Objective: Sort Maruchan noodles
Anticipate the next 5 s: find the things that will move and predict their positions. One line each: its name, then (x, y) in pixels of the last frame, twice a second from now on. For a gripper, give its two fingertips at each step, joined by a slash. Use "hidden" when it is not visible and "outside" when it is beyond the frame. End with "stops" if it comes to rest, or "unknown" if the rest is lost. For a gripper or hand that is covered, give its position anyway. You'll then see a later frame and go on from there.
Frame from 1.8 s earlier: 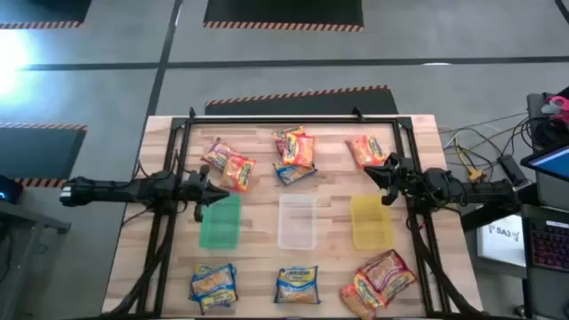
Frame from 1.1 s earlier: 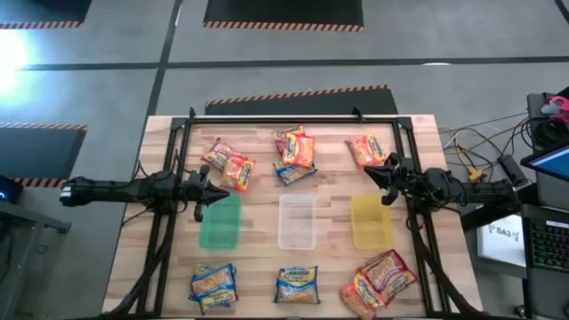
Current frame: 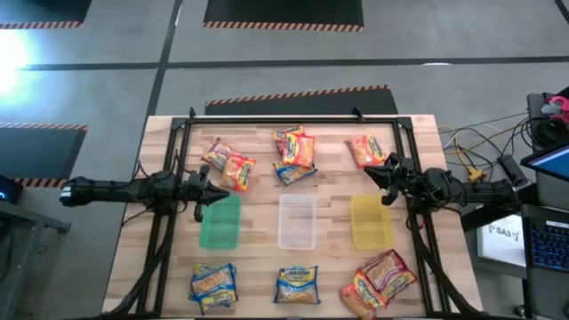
robot's left gripper: (230, 195)/(230, 195) (230, 195)/(230, 195) (230, 195)/(230, 195) (230, 194)/(230, 194) (230, 193)/(230, 193) (230, 193)/(230, 193) (230, 193)/(230, 193) (229, 179)/(229, 179) stops

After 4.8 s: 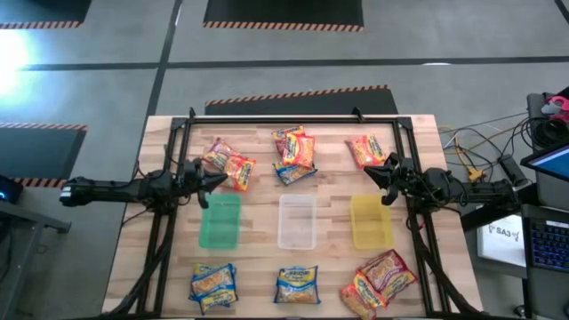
robot's left gripper: (229, 177)/(229, 177) (228, 177)/(228, 177) (227, 171)/(227, 171) (228, 171)/(228, 171) (233, 176)/(233, 176) (232, 175)/(232, 175) (231, 173)/(231, 174) (232, 174)/(236, 181) (236, 172)/(240, 181) (241, 179)/(245, 185) (247, 170)/(254, 178)

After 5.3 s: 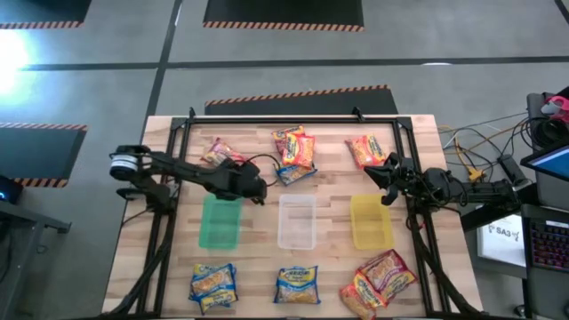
orange noodle packet: (238, 172) (238, 172) (238, 172) (237, 172) hidden hidden hidden (231, 205) (226, 208) (225, 211) (226, 213)
robot's left gripper: (245, 171)/(254, 179) (240, 171)/(249, 179) (237, 170)/(244, 176) (240, 173)/(241, 173) (245, 172)/(245, 172) (245, 172)/(245, 172) (243, 181)/(243, 181) (236, 197)/(236, 197) (224, 200)/(224, 200) (218, 207)/(218, 207) (216, 206)/(218, 205)

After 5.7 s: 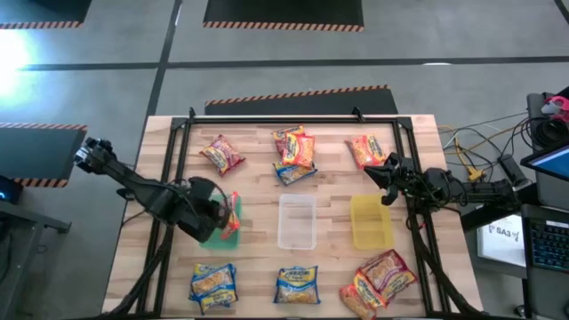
robot's left gripper: (218, 203)/(221, 205) (219, 212)/(218, 216) (222, 211)/(218, 219) (232, 209)/(221, 219) (234, 210)/(222, 218) (236, 207)/(224, 214) (235, 209)/(226, 214) (231, 213)/(227, 215) (223, 212)/(223, 212) (223, 203)/(223, 203) (220, 203)/(220, 203)

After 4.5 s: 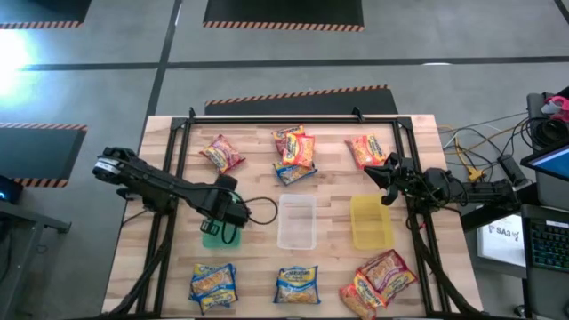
robot's left gripper: (223, 203)/(223, 203) (220, 203)/(220, 203) (221, 202)/(221, 203) (218, 198)/(217, 204) (242, 195)/(242, 202) (246, 170)/(247, 177) (225, 159)/(231, 163) (214, 159)/(222, 159) (209, 161)/(221, 158) stops

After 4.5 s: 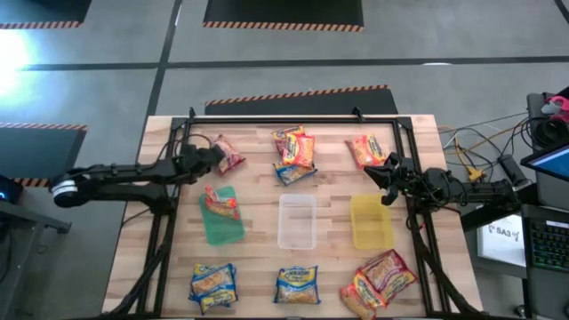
dark red noodle packet: (222, 155) (224, 153) (226, 152) (230, 149) (246, 142) (268, 160) (279, 182) (288, 191) (295, 190) stops
robot's left gripper: (210, 161)/(219, 153) (213, 161)/(223, 154) (217, 157)/(226, 154) (227, 150)/(227, 150) (248, 140)/(248, 141) (265, 161)/(265, 161) (275, 185)/(275, 185) (286, 189)/(286, 189) (289, 191)/(289, 191) stops

